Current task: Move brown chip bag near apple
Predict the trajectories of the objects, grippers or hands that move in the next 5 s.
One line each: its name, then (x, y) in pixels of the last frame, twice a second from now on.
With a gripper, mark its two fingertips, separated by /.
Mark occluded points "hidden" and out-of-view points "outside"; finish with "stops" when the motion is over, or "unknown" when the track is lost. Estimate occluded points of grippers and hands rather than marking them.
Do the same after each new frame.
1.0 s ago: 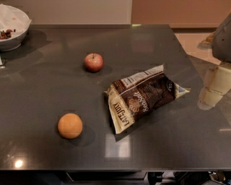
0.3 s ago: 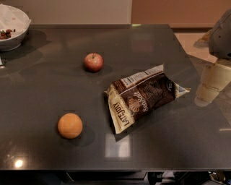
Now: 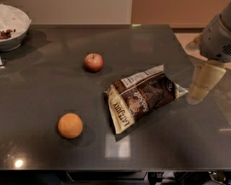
brown chip bag: (142, 95) (142, 95) (142, 95) (142, 96) (143, 99) (144, 96) (142, 85) (140, 72) (139, 63) (138, 59) (137, 57)
robot gripper: (192, 102)/(187, 47) (178, 103)/(173, 54) (166, 104)/(161, 58) (160, 104)/(154, 64) (156, 99)/(151, 75) (155, 93)/(152, 76) (153, 82)/(153, 67) (151, 70)/(152, 57) (148, 61)/(151, 48) (146, 57)/(149, 46) (145, 56)/(148, 45)

